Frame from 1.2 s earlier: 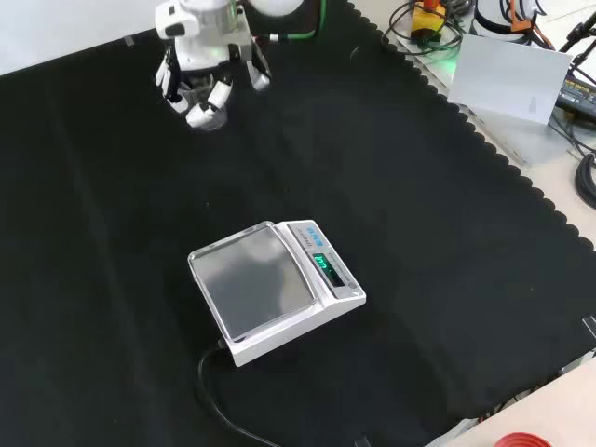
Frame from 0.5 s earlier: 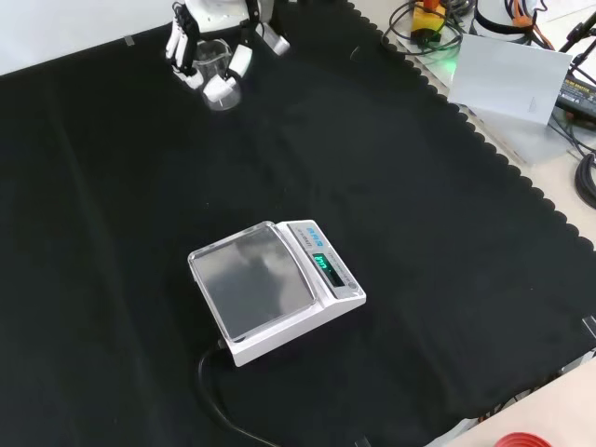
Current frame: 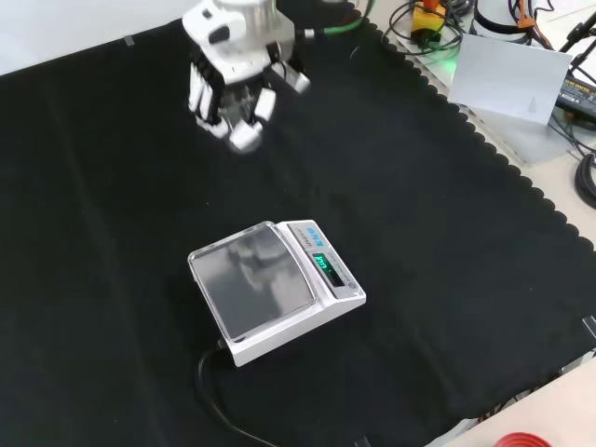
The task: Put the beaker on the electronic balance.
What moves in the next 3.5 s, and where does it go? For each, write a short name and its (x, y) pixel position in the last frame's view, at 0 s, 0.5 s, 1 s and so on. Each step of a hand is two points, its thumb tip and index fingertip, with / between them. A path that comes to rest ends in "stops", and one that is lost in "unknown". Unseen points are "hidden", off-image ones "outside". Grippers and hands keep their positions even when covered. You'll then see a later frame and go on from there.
clear glass beaker: (240, 117) (249, 148) (254, 171) (254, 198) (258, 227) (260, 246) (257, 257) (257, 260)
white five-fingered robot hand: (235, 143)/(224, 134) (244, 175)/(234, 167) (250, 200)/(239, 192) (251, 226)/(241, 219) (255, 256)/(245, 248) (256, 275)/(246, 266) (255, 286)/(244, 279) (267, 293)/(236, 294)

